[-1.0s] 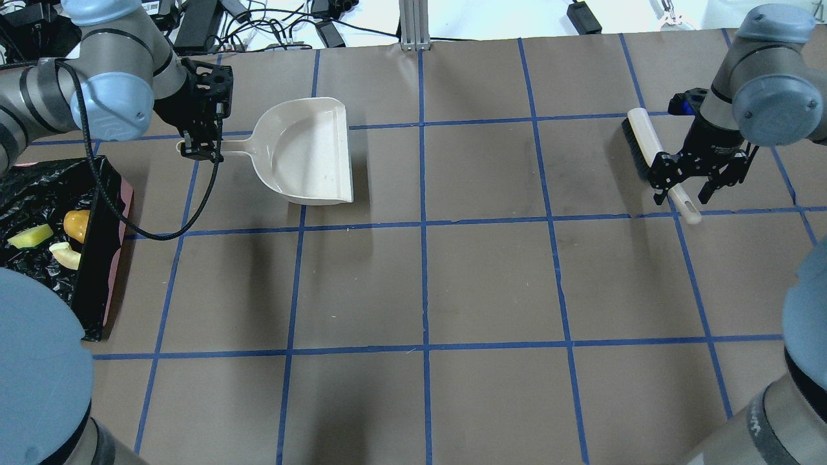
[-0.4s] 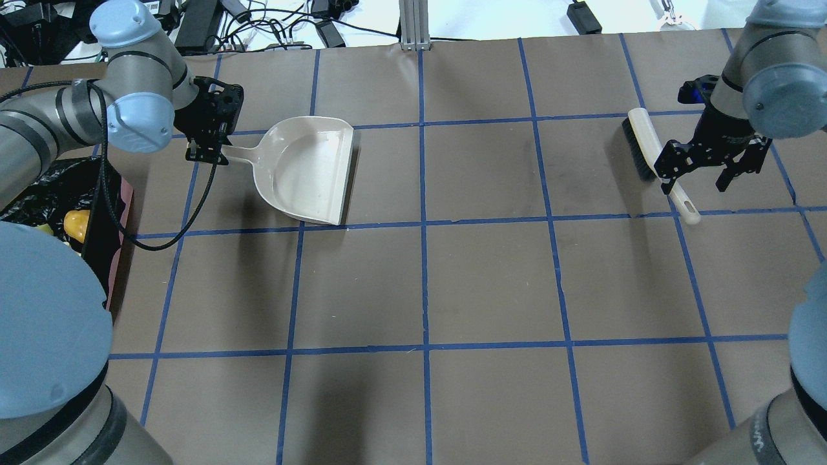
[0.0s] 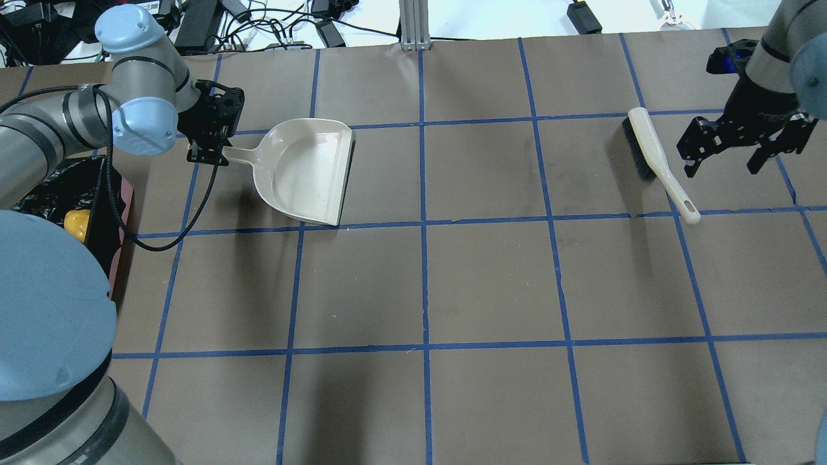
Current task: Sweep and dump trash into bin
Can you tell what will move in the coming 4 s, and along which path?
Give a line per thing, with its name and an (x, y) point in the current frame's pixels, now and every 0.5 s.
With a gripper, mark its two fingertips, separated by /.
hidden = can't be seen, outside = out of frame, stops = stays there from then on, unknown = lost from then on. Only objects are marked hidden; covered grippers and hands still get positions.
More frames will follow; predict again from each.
robot's left gripper: (229, 152)/(225, 166) (228, 148)/(222, 170) (216, 128)/(214, 165) (187, 124)/(207, 160) (147, 140)/(196, 161) (138, 174)/(206, 169) (141, 191)/(211, 180) stops
robot's right gripper: (688, 176)/(747, 173) (678, 155)/(749, 151) (643, 151)/(714, 146) (598, 153)/(666, 144) (588, 155)/(656, 145) stops

